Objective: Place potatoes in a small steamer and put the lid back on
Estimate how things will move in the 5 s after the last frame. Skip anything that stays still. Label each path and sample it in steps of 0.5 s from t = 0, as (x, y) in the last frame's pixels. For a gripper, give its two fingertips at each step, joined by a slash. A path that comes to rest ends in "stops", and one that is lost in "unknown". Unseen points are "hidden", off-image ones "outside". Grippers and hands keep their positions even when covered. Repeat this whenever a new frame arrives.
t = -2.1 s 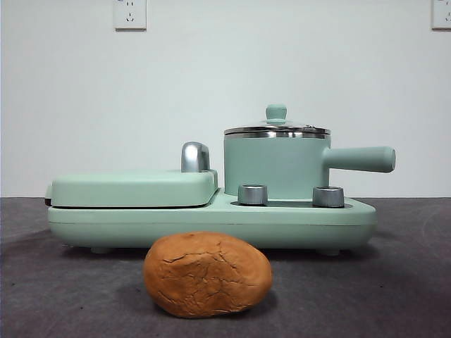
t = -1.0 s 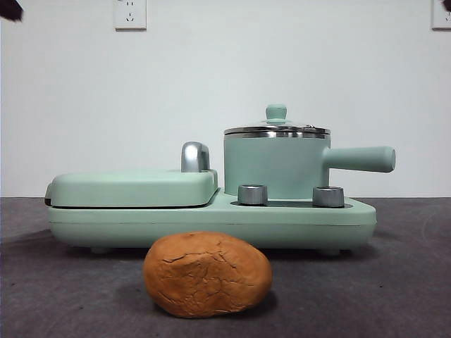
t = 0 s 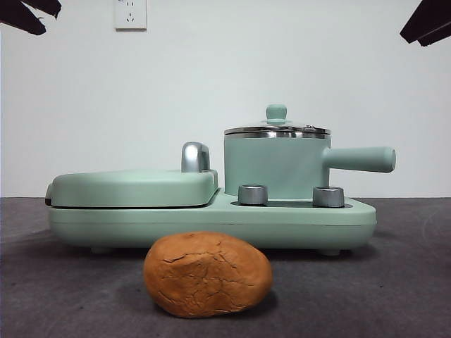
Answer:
glass lid with green knob: (277, 125) (277, 125) (277, 125) (277, 125) (277, 125) (277, 125) (277, 125) (276, 121) (264, 91) (233, 55) (176, 47)
left gripper: (44, 32)/(60, 11) (88, 38)/(104, 21) (163, 62)/(182, 49) (230, 90)/(254, 80) (261, 106)/(285, 99) (272, 118)/(289, 114) (284, 117)/(288, 113) (283, 112)/(287, 108) (271, 77)/(276, 73) (240, 35)/(245, 32) (184, 29)/(191, 25)
right gripper: (404, 37)/(421, 44) (401, 35)/(422, 46) (400, 35)/(422, 46) (400, 35)/(422, 46) (400, 35)/(422, 46) (400, 34)/(422, 47) (400, 33)/(423, 48) (400, 33)/(424, 48) (400, 33)/(424, 48) (400, 33)/(424, 48) (388, 45)/(410, 61)

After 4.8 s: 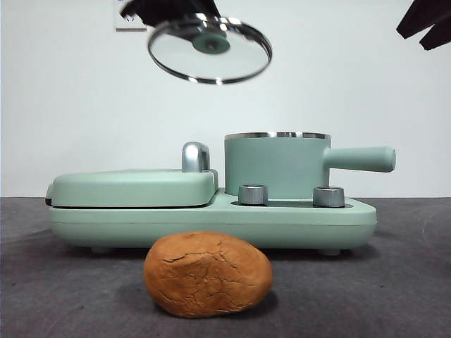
brown potato: (207, 275) (207, 275) (207, 275) (207, 275) (220, 233) (269, 98) (287, 85) (272, 131) hidden hidden hidden
glass lid with green knob: (210, 49) (134, 45) (105, 40) (86, 37) (84, 37) (84, 37) (84, 37) (84, 37) (84, 37) (84, 37) (87, 43)
left gripper: (216, 27)/(221, 24) (146, 30)/(154, 26) (121, 26)/(129, 22) (105, 24)/(113, 19) (103, 24)/(111, 20) (102, 24)/(111, 20) (102, 24)/(111, 20) (102, 24)/(111, 20) (102, 24)/(111, 20) (102, 24)/(111, 20) (106, 32)/(114, 28)
right gripper: (400, 33)/(424, 48) (373, 61)/(393, 78) (277, 140)/(292, 146) (205, 238)/(230, 232) (215, 231)/(250, 223) (260, 90)/(293, 88) (277, 78)/(307, 79) (262, 126)/(285, 126) (262, 154)/(283, 154) (275, 68)/(305, 75) (332, 73)/(365, 83)

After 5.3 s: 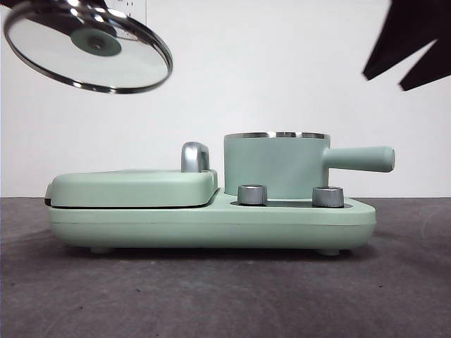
glass lid with green knob: (89, 47) (170, 60) (232, 86) (264, 96) (276, 119) (276, 124) stops
left gripper: (108, 37)/(116, 32) (177, 42)/(184, 38) (240, 71)/(245, 67) (271, 84)/(275, 80) (282, 111)/(287, 107) (283, 116)/(288, 112) (283, 117)/(288, 113) (283, 119)/(288, 114) (282, 119)/(288, 115) (269, 116)/(286, 113) (232, 83)/(258, 75)
right gripper: (366, 77)/(402, 88) (409, 38)/(447, 47) (421, 43)/(450, 54) (425, 47)/(450, 58) (428, 49)/(450, 60) (429, 50)/(450, 61) (430, 51)/(450, 61) (431, 52)/(450, 63) (432, 54)/(450, 65) (437, 60)/(450, 71) (441, 67)/(450, 77)

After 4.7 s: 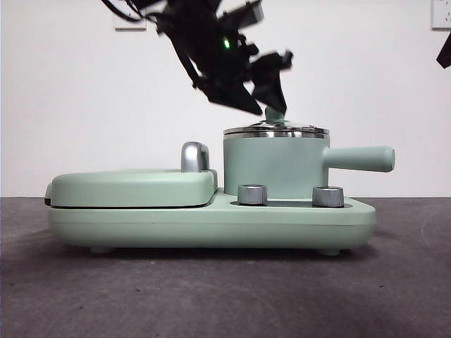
left gripper: (261, 113)/(285, 113) (212, 78)/(239, 66) (152, 105)/(183, 88) (110, 109)/(143, 89) (107, 97)/(123, 85) (106, 81)/(111, 77) outside outside outside outside outside
right gripper: (440, 64)/(450, 75) (433, 71)/(446, 81) (388, 89)/(417, 99) (354, 101)/(390, 109) (352, 103)/(371, 108) (359, 102)/(365, 105) (359, 102)/(365, 105) (358, 102)/(364, 105) (360, 102)/(366, 104) outside outside

